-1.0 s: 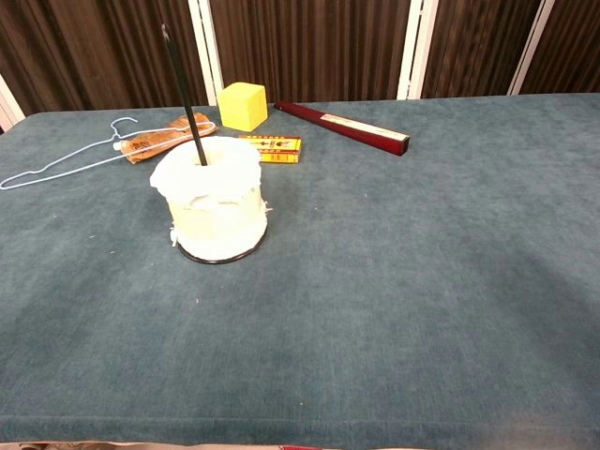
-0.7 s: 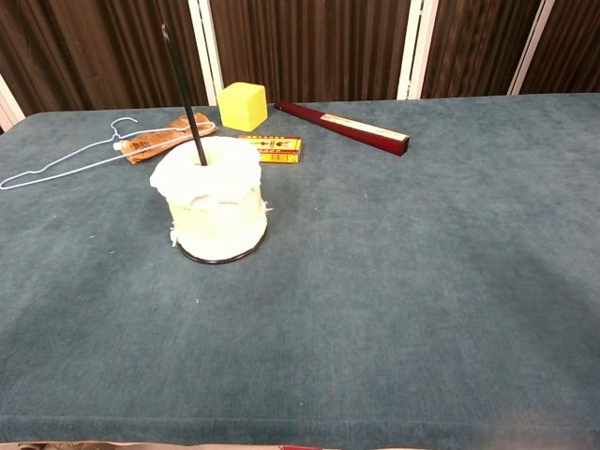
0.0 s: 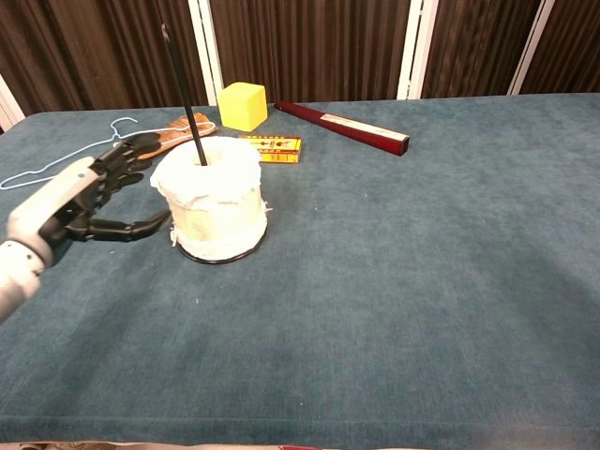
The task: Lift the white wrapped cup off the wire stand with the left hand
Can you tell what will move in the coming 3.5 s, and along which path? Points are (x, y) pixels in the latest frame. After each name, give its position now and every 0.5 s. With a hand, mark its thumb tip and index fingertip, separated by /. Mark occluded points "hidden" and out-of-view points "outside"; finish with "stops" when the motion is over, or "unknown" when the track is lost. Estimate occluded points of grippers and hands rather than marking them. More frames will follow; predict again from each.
white wrapped cup: (212, 198) (215, 197) (223, 159) (173, 44) hidden (56, 139) (95, 210) (89, 215)
black wire stand: (206, 175) (206, 175) (231, 170) (241, 166) stops
left robot hand: (170, 213)/(159, 137) (207, 205)/(190, 140) (218, 158)/(196, 103) outside outside (25, 141)/(26, 82) (80, 212)/(67, 146) outside

